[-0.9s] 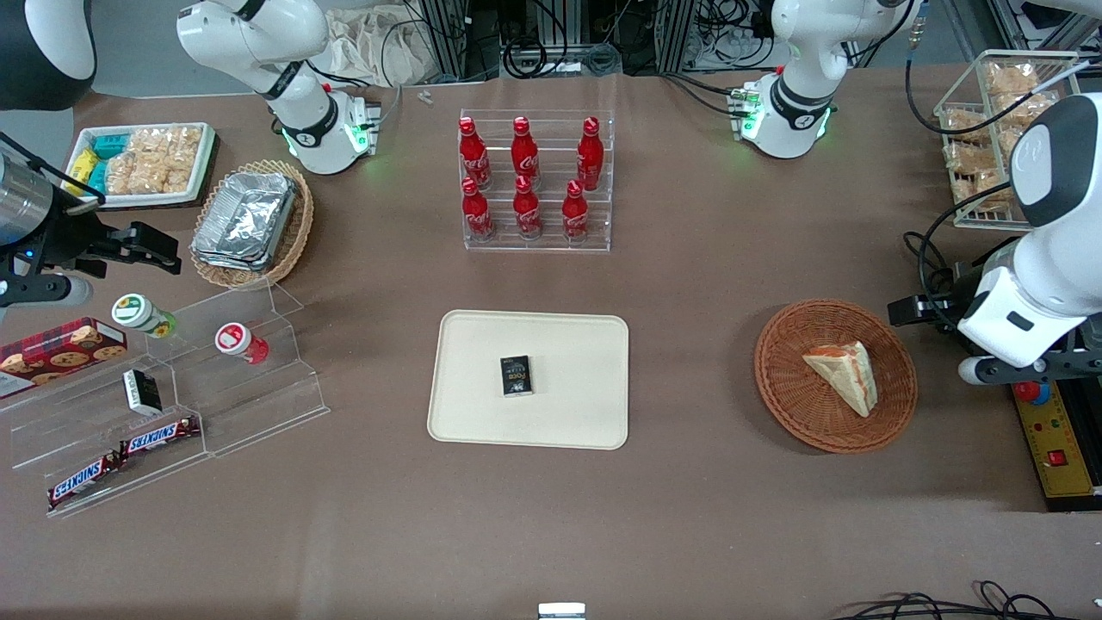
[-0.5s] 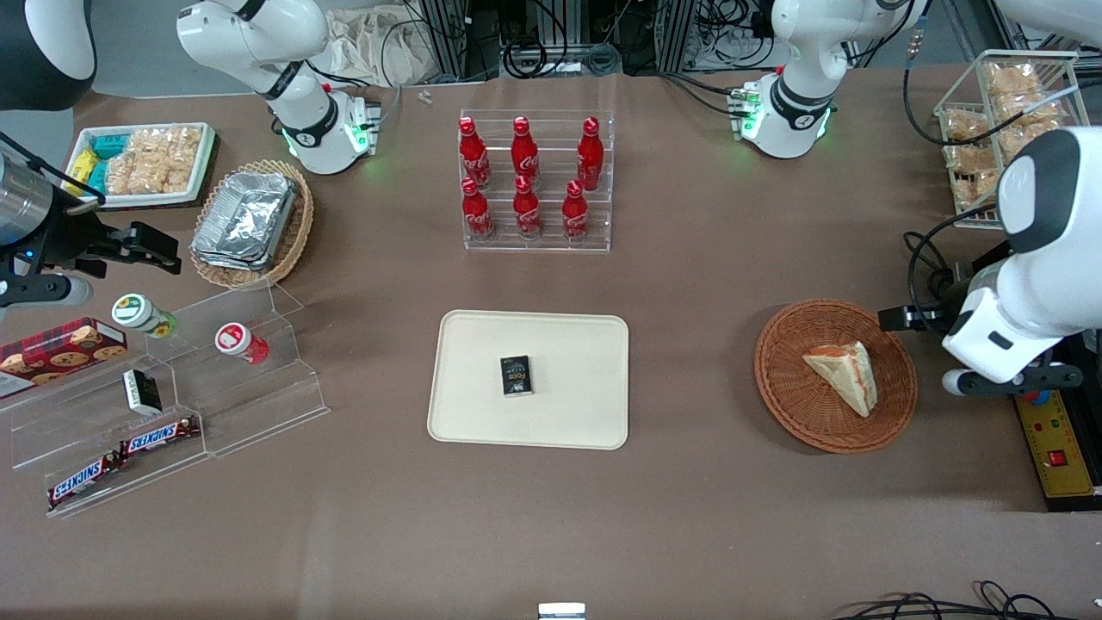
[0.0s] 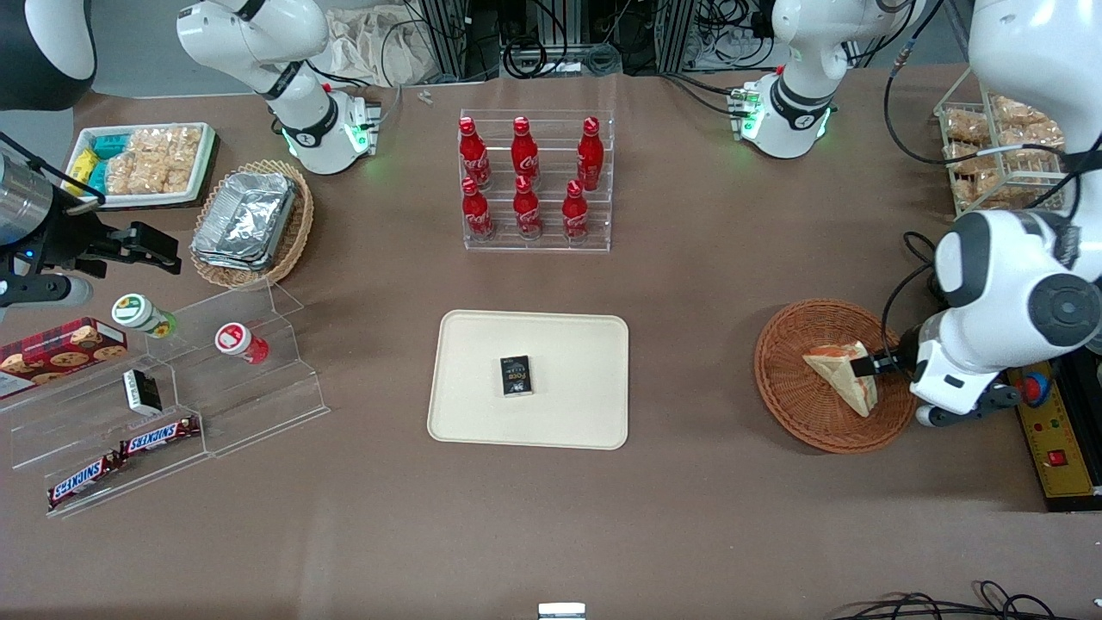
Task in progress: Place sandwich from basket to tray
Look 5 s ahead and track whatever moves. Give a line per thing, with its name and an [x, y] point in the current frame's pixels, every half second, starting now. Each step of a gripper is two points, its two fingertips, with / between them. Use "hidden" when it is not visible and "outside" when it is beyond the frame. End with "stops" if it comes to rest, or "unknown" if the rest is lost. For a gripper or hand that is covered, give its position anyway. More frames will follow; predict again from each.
wrapped triangular sandwich: [844, 375] [844, 375] [844, 375] [832, 372] [808, 360] [692, 338] hidden [594, 398] stops
right gripper: [909, 379]/[940, 365] [875, 382]/[897, 360] [854, 386]/[873, 364] [835, 381]/[850, 364] [812, 369]/[830, 355] [687, 348]/[708, 346] [585, 384]/[606, 384] [584, 400]/[604, 400] [657, 370]/[685, 369] [730, 341]/[765, 338] [854, 307]/[894, 303]

